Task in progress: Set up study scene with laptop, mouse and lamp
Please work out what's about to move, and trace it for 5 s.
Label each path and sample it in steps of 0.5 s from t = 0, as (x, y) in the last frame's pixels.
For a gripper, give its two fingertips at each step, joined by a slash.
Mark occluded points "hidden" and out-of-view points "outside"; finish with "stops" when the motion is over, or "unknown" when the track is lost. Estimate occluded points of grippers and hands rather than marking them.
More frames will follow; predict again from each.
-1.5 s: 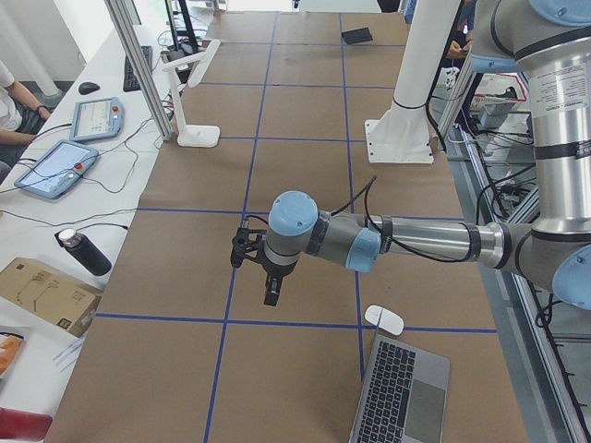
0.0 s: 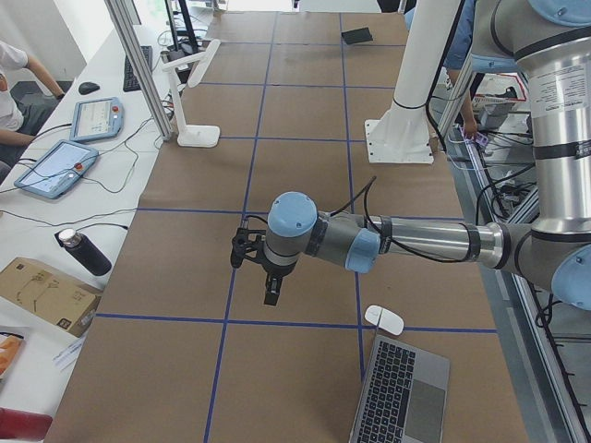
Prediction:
robot's left gripper: (269, 298)/(275, 266) (268, 295)/(274, 263) (265, 292)/(273, 260) (269, 296)/(276, 264) (276, 299)/(281, 266) (300, 306)/(296, 272) (338, 335)/(323, 300) (371, 368)/(347, 334) (379, 374)/(353, 341) (385, 385)/(356, 355) (387, 385)/(355, 357)

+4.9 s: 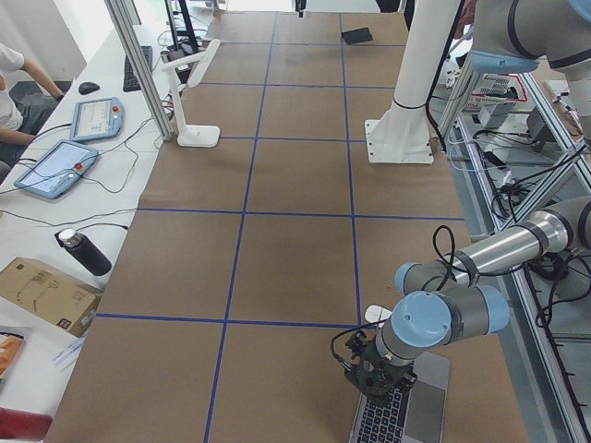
grey laptop: (397, 395) (390, 396) (383, 398) (359, 387) (316, 358) (295, 280) (273, 202) (272, 153) (284, 138) (282, 136) (271, 135)
robot's left gripper: (386, 385)/(355, 357) (384, 380)/(358, 357) (370, 366)/(367, 363) (356, 335)/(354, 333) (310, 302)/(308, 300) (255, 232)/(253, 230) (242, 152)/(241, 151) (262, 106)/(261, 106) (274, 92)/(272, 91) (271, 92)/(269, 91) (256, 95)/(255, 95)

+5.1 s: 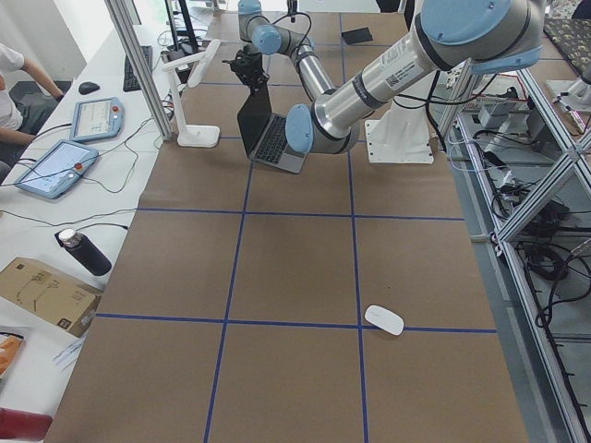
grey laptop: (270, 135) (261, 136) (252, 137) (246, 137) stops
robot's left gripper: (255, 96)/(254, 96) (243, 101)/(242, 101) (231, 103)/(230, 102) (228, 103)/(226, 103) (241, 96)/(221, 90) (263, 92)/(241, 86) (285, 110)/(263, 99) (295, 140)/(280, 124) (283, 165)/(278, 146) (264, 193)/(269, 171) (261, 202)/(268, 178)
robot's right gripper: (293, 24)/(290, 18) (293, 24)/(290, 18) (294, 24)/(291, 18) (294, 24)/(291, 18) (294, 25)/(291, 19) (293, 25)/(290, 19) (293, 24)/(290, 18) (291, 24)/(290, 17) (299, 22)/(298, 16) (315, 24)/(310, 17) (329, 29)/(320, 25)

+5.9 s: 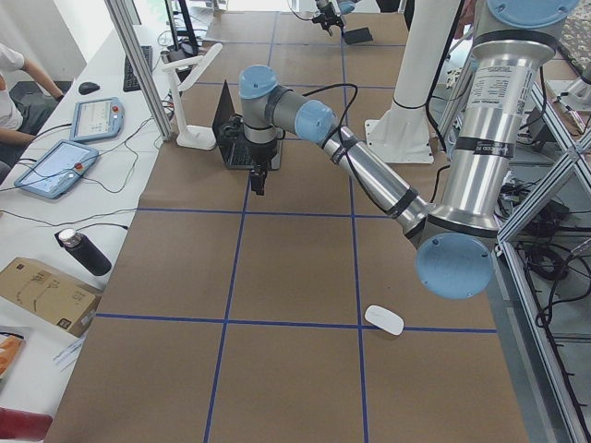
robot's left gripper: (260, 194)/(268, 171) (261, 188)/(268, 165) (263, 179)/(271, 156) (265, 172)/(273, 149) (267, 169)/(274, 146) (267, 167)/(275, 144) (268, 165)/(276, 142) (269, 163)/(277, 139) (270, 160)/(278, 137) stops
robot's right gripper: (345, 35)/(333, 37) (346, 33)/(334, 37) (349, 32)/(337, 36) (350, 32)/(339, 37) (351, 33)/(340, 37) (354, 33)/(343, 37) (356, 33)/(345, 38) (357, 34)/(346, 39) (358, 34)/(347, 40) stops

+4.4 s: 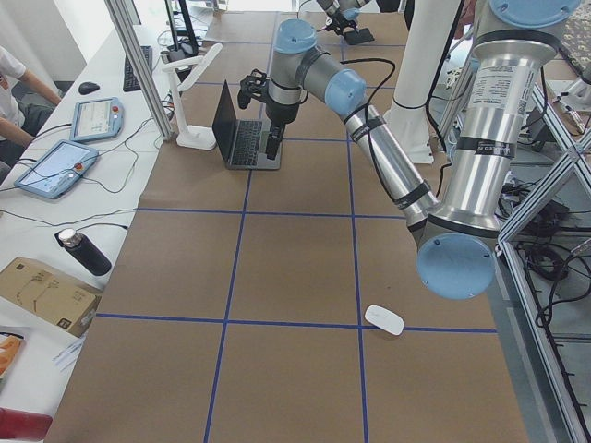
black mouse pad: (358, 36) (359, 36) (360, 37) (362, 37) (363, 38) (363, 40) (361, 42) (345, 39) (335, 38) hidden hidden
robot's right gripper: (359, 34)/(348, 40) (361, 34)/(351, 40) (363, 35)/(353, 42) (364, 37)/(354, 43) (361, 41)/(359, 42) (360, 42)/(360, 42) (357, 44)/(357, 44) (346, 39)/(346, 39) (322, 35)/(322, 35) (300, 39)/(300, 39) (284, 51)/(284, 51)

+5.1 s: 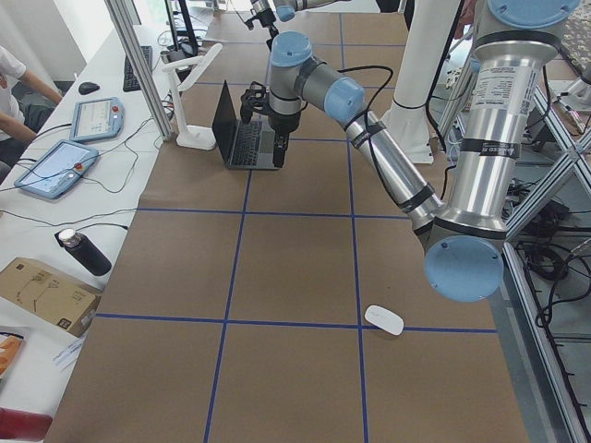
black mouse pad: hidden hidden (276, 85) (271, 87) (265, 90) (260, 92) (255, 94) (252, 96) stops
robot's right gripper: (283, 53)/(283, 53) (278, 66)/(278, 66) (272, 73)/(272, 73) (264, 78)/(264, 78) (261, 81)/(261, 81) (258, 83)/(258, 83) (255, 84)/(256, 83) (248, 79)/(252, 78) (243, 74)/(247, 74) (247, 73)/(249, 71) (249, 62)/(250, 57)

